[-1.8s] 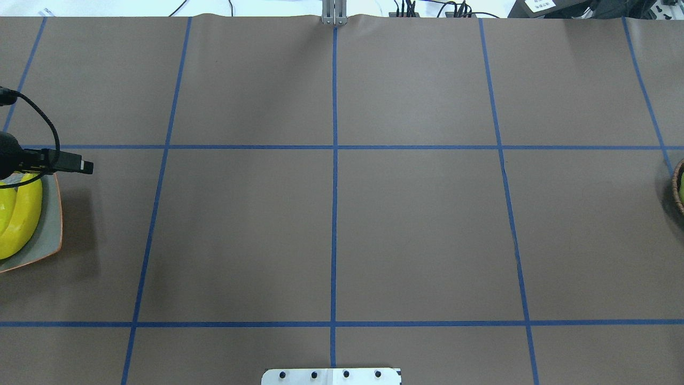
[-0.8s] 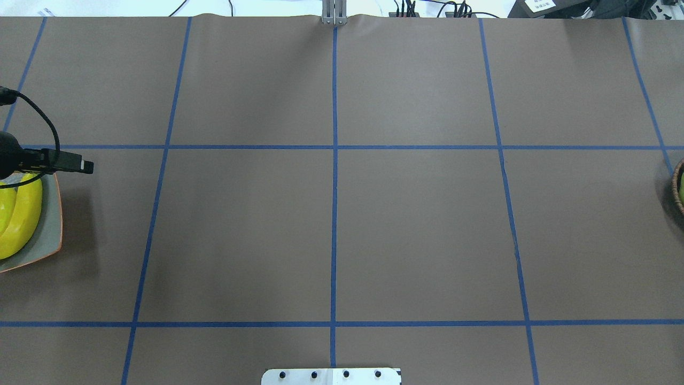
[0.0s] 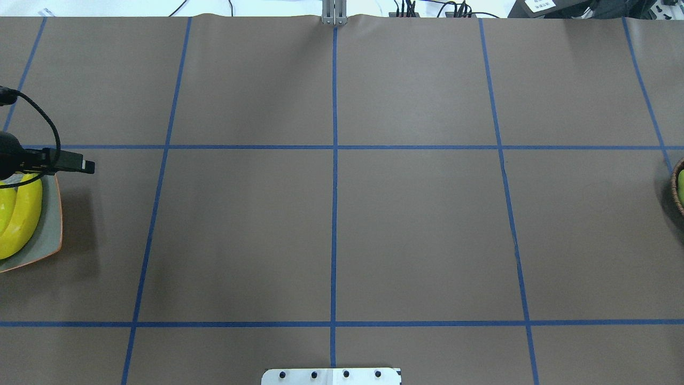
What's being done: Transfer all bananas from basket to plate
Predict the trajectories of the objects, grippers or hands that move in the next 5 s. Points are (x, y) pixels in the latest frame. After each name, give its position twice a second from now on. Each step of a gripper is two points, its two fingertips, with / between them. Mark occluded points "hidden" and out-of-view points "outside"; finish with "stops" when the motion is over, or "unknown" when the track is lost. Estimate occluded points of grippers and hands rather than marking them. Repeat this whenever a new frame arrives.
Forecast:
yellow banana: hidden hidden hidden hidden (570, 102) (488, 106) (432, 126) (405, 134) (384, 139) (378, 139) (373, 143)
robot's left gripper: (57, 169)/(93, 168) (65, 169)/(101, 167) (89, 163)/(124, 158) (142, 146)/(177, 136) (215, 137)/(250, 123) (254, 131)/(289, 113) (296, 127)/(333, 103) (329, 128)/(363, 99) (335, 129)/(369, 98) (343, 133)/(377, 102) (355, 140)/(389, 110)
robot's right gripper: outside outside outside outside (577, 106)/(592, 112) (483, 109)/(498, 117) (422, 127)/(438, 137) (391, 142)/(407, 151) (374, 149)/(390, 156) (369, 152)/(385, 156) (364, 153)/(381, 157)

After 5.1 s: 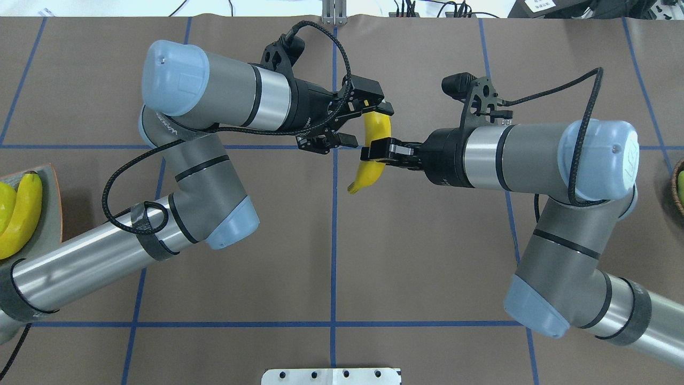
yellow banana: (372, 144) (370, 146) (369, 148) (372, 147) (348, 149) (248, 155) (135, 162) (67, 168) (28, 176) (12, 184) (16, 193)
robot's left gripper: (357, 140)/(390, 111) (362, 139)/(393, 112) (370, 137)/(392, 118) (376, 139)/(392, 125) (361, 141)/(376, 129) (273, 139)/(285, 128) (140, 153)/(153, 148) (74, 165)/(91, 163) (30, 173)/(50, 173) (7, 186)/(29, 185) (15, 203)/(37, 202)
robot's right gripper: (363, 154)/(380, 158) (360, 157)/(377, 161) (358, 157)/(375, 161) (357, 157)/(380, 161) (386, 162)/(422, 169) (423, 160)/(458, 168) (445, 159)/(480, 168) stops

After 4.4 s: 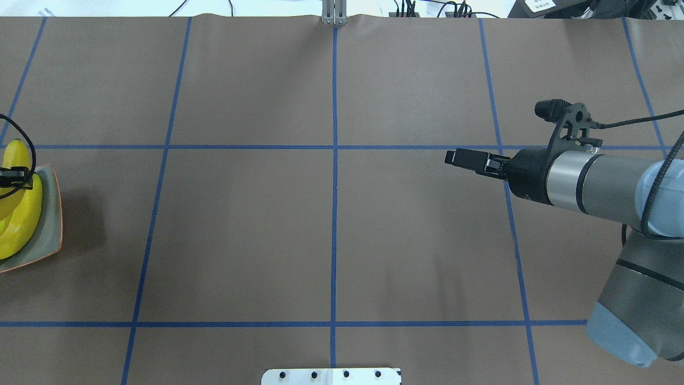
yellow banana: (12, 183) (15, 192) (19, 201) (22, 207) (24, 208) (26, 211) (29, 215) stops
robot's left gripper: (9, 184)/(30, 184) (13, 200)/(35, 200) (18, 211)/(39, 211) (18, 212)/(40, 212) (20, 211)/(41, 212) outside/(48, 208) (19, 195)/(67, 197) (76, 178)/(120, 178) (87, 175)/(131, 174) (93, 176)/(136, 175) (99, 185)/(141, 182)
robot's right gripper: (448, 157)/(483, 166) (448, 157)/(483, 166) (447, 157)/(482, 166) (447, 157)/(482, 166) (447, 157)/(482, 166) (446, 157)/(481, 166) (451, 156)/(485, 166) (503, 138)/(538, 146) (611, 123)/(649, 127) outside outside

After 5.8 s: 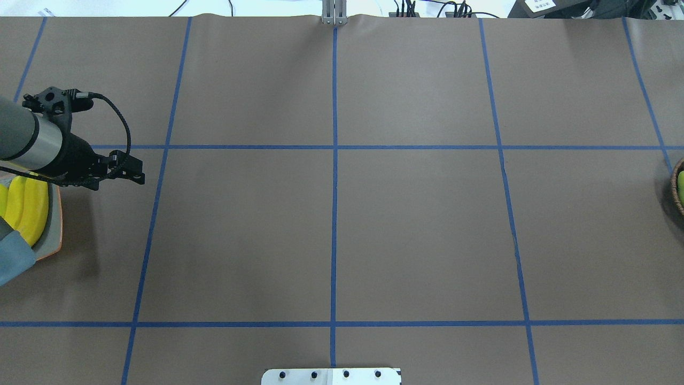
curved yellow banana: hidden hidden hidden hidden hidden hidden hidden hidden hidden (616, 84) (513, 96)
robot's left gripper: (100, 184)/(143, 179) (100, 184)/(142, 179) (99, 182)/(141, 177) (98, 182)/(141, 177) (98, 182)/(141, 177) (99, 182)/(141, 177) (103, 181)/(145, 175) (110, 178)/(152, 171) (131, 164)/(173, 158) (162, 144)/(202, 139) (194, 129)/(230, 126)
robot's right gripper: outside outside outside outside outside outside outside outside outside (604, 76)/(623, 79) (503, 86)/(523, 90)

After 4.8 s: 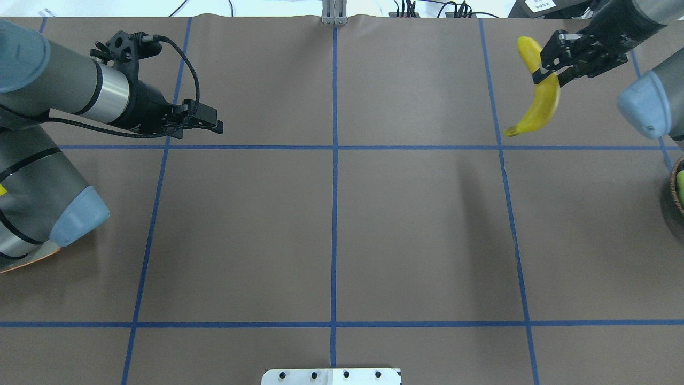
curved yellow banana: (540, 89) (463, 110) (420, 126) (382, 145) (360, 156) (350, 157) (343, 157) (335, 157) stops
robot's left gripper: (183, 133)/(221, 129) (231, 130)/(266, 129) (261, 135)/(297, 136) (283, 149)/(318, 152) (299, 162)/(335, 166) (310, 166)/(346, 170) (314, 170)/(350, 174) (317, 172)/(353, 176) (320, 175)/(354, 179) (323, 176)/(354, 180) (333, 178)/(350, 180)
robot's right gripper: (533, 81)/(552, 85) (456, 102)/(476, 105) (414, 117)/(434, 121) (378, 137)/(398, 139) (355, 149)/(376, 151) (338, 148)/(359, 151) (333, 148)/(355, 150) (331, 147)/(353, 150) stops

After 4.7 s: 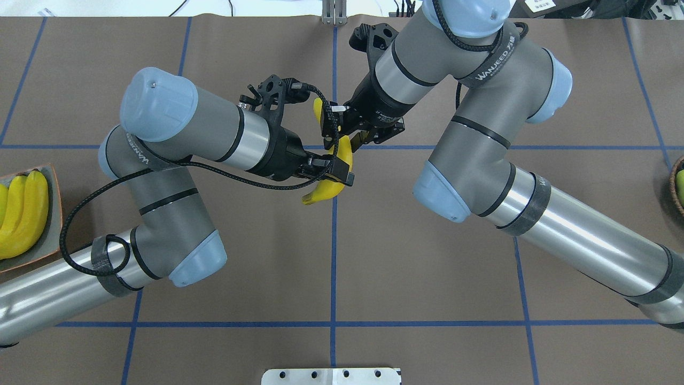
curved yellow banana: (333, 156) (333, 156) (329, 156) (266, 148) (150, 137) (68, 156) (15, 175) hidden hidden hidden hidden
robot's left gripper: (327, 177)/(353, 180) (334, 178)/(351, 179) (331, 177)/(348, 178) (272, 169)/(288, 169) (160, 152)/(174, 149) (67, 173)/(82, 173) (9, 197)/(25, 200) outside outside outside outside
robot's right gripper: (328, 146)/(350, 149) (326, 149)/(349, 151) (331, 143)/(376, 147) (378, 124)/(420, 132) (400, 121)/(441, 130) (409, 122)/(449, 130) stops

